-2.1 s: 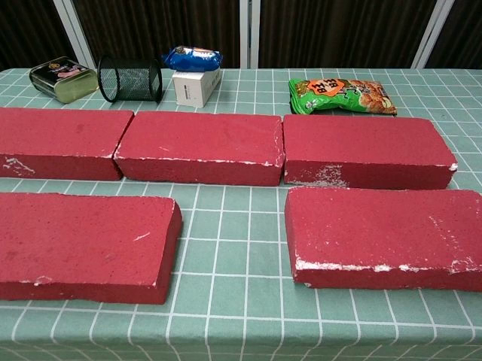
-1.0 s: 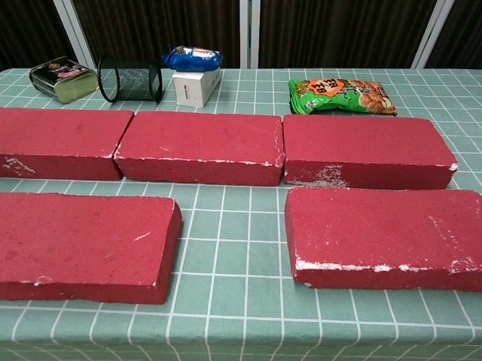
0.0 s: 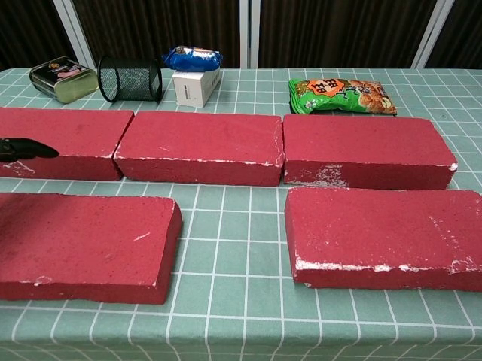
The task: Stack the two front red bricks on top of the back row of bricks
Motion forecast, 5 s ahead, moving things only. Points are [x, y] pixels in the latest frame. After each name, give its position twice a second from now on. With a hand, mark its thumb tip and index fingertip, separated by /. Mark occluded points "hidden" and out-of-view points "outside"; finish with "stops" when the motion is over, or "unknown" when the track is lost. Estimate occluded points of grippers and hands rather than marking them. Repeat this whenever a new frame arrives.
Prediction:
red brick: [62, 246] [62, 246] [62, 245] [62, 243] [63, 241] [56, 212] [68, 155] [90, 116] [105, 114] [106, 117] [110, 121]
left robot hand: [0, 265]/[58, 154] [21, 285]/[104, 174] [54, 292]/[133, 184] [69, 290]/[139, 188] [69, 290]/[140, 188] [59, 261]/[134, 156] [74, 196]/[141, 104] [102, 145]/[157, 73] [117, 140]/[165, 77] [117, 143]/[169, 80] [122, 147]/[172, 87]

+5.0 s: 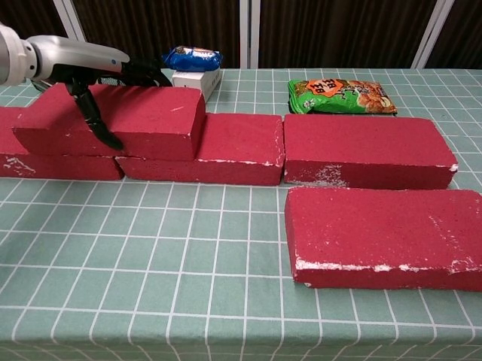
left robot hand: [122, 147]/[172, 87] [124, 146]/[173, 86] [123, 148]/[171, 87] [121, 149]/[169, 86] [122, 145]/[171, 82] [102, 138]/[160, 68] outside outside outside outside outside
right robot hand: outside outside outside outside outside outside outside [480, 245]/[457, 134] [471, 278]/[393, 166] [441, 285]/[368, 181] [429, 288]/[359, 185]

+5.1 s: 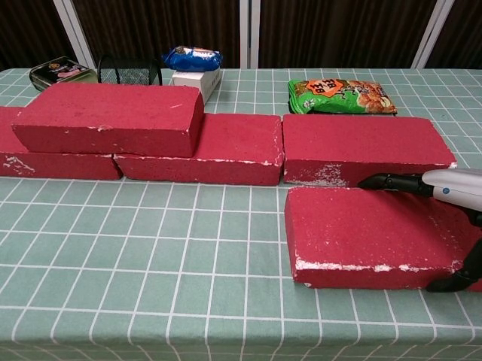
red brick with chipped white edge: [399, 238] [397, 228] [385, 164] [358, 119] [321, 115] [296, 118] [290, 121] [286, 124] stops
right robot hand: [428, 288]/[359, 185] [427, 276]/[359, 167] [410, 206]/[349, 106] [376, 151]/[322, 68] [337, 143]/[291, 69] [311, 144]/[272, 73] [305, 146]/[266, 77] [301, 149]/[263, 80] [300, 150]/[262, 81] stops

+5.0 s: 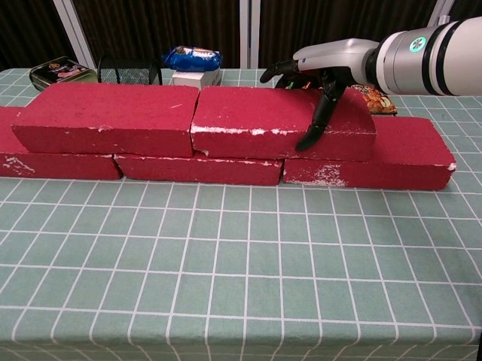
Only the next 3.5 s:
right robot hand: [297, 149]/[261, 80] [296, 149]/[260, 81] [295, 151]/[259, 83] [299, 153]/[259, 82] [333, 125]/[293, 43] [444, 104]/[403, 2] outside outside

